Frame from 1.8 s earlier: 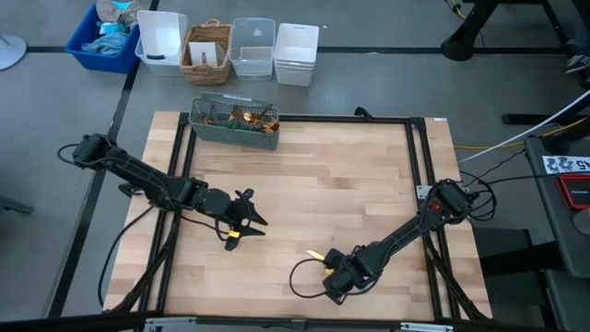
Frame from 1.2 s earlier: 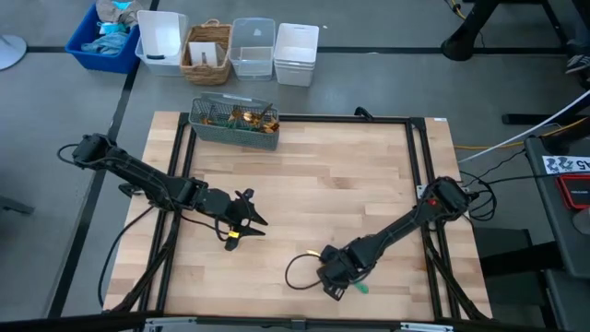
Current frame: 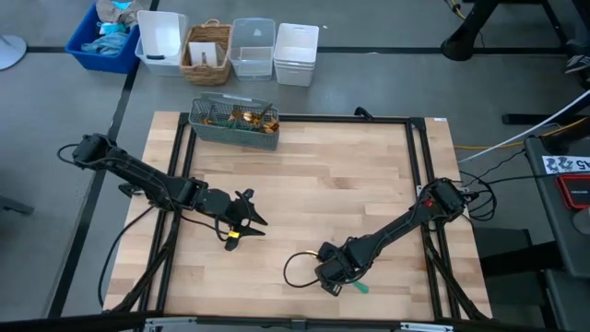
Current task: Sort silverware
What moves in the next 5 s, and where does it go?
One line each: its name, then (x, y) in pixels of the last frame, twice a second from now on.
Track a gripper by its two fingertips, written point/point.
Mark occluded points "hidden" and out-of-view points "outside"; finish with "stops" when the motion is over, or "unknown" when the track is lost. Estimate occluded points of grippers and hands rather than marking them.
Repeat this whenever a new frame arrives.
robot's left gripper: (268, 225)/(265, 234) (268, 225)/(265, 234) (268, 225)/(265, 234) (268, 225)/(265, 234) (279, 242)/(275, 251) (307, 260)/(303, 269) (330, 264)/(327, 272) (329, 263)/(325, 271) (325, 262)/(324, 265) stops
robot's right gripper: (338, 275)/(341, 268) (340, 274)/(342, 269) (340, 271)/(340, 271) (340, 270)/(340, 270) (339, 269)/(339, 269) (354, 282)/(354, 281) (361, 297)/(363, 292) (355, 291)/(357, 283) (352, 289)/(354, 281) (344, 288)/(346, 279) (349, 290)/(352, 281)

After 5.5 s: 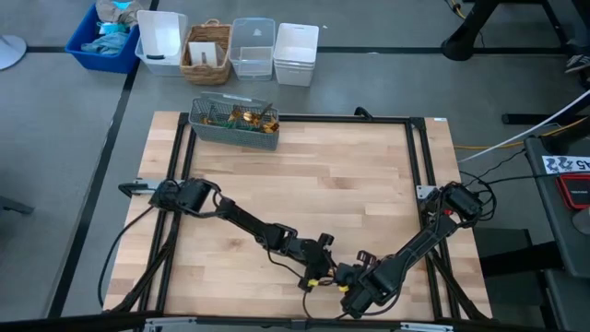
gold knife with green handle: (343, 273) (343, 273) (343, 273) (340, 272) (336, 271) (332, 270) (331, 270) (331, 270) (331, 270) (323, 266) (312, 261)
robot's left gripper: (338, 268)/(335, 275) (336, 266)/(334, 274) (330, 264)/(328, 270) (318, 262)/(317, 264) (316, 261)/(316, 263) (315, 262)/(315, 264) (316, 264)/(316, 265) (315, 267)/(315, 267) (305, 266)/(305, 267) (295, 261)/(295, 261) (276, 249)/(276, 249)
robot's right gripper: (349, 288)/(351, 280) (349, 288)/(351, 280) (349, 289)/(351, 280) (347, 287)/(350, 279) (334, 279)/(337, 271) (331, 270)/(334, 262) (331, 271)/(333, 265) (332, 270)/(333, 268) (332, 272)/(333, 270) (331, 270)/(332, 268) (328, 268)/(329, 266)

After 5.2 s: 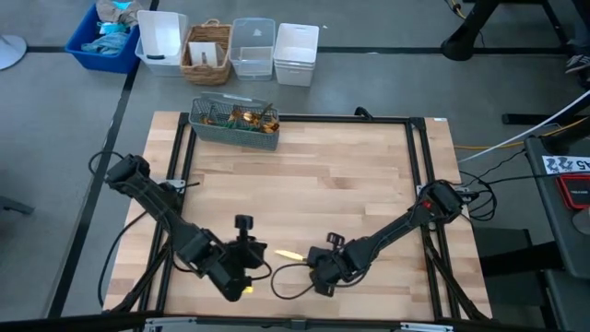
gold knife with green handle: (308, 259) (275, 239) (261, 172) (260, 150) (253, 142) (247, 136) (246, 134) (245, 134) (245, 134) (245, 134) (240, 128)
robot's left gripper: (268, 244)/(268, 244) (242, 230)/(243, 230) (238, 207)/(238, 207) (209, 148)/(209, 148) (208, 156)/(208, 156) (208, 151)/(213, 153) (224, 148)/(229, 150) (237, 138)/(241, 140) (244, 130)/(248, 133) (246, 131)/(246, 131) (241, 127)/(241, 127)
robot's right gripper: (321, 267)/(322, 264) (291, 245)/(291, 242) (271, 179)/(272, 176) (277, 155)/(277, 153) (267, 144)/(268, 142) (262, 141)/(262, 139) stops

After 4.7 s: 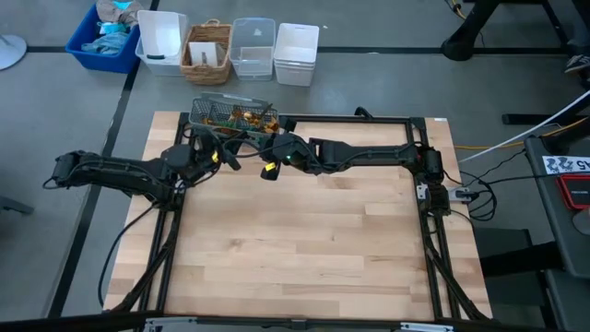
gold knife with green handle: (244, 134) (237, 124) (228, 117) (227, 120) stops
robot's left gripper: (246, 131)/(246, 131) (234, 119)/(234, 119) (223, 110)/(223, 110) (220, 111)/(220, 111) (233, 116)/(233, 116) (232, 109)/(237, 111) (212, 114)/(216, 118) (213, 141)/(214, 143) (230, 162)/(230, 162) (233, 170)/(233, 170) (233, 170)/(233, 170)
robot's right gripper: (260, 141)/(261, 139) (262, 144)/(265, 136) (297, 143)/(300, 134) (330, 132)/(334, 125) (327, 131)/(331, 124) (308, 130)/(311, 122) (324, 122)/(327, 114) (347, 149)/(350, 143) (365, 161)/(367, 154) (363, 169)/(364, 162) (361, 177)/(362, 170)

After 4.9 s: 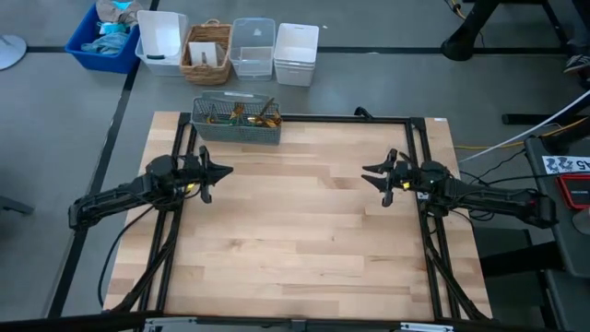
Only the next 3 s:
robot's right gripper: (361, 174)/(362, 167) (368, 181)/(368, 173) (371, 187)/(370, 180) stops

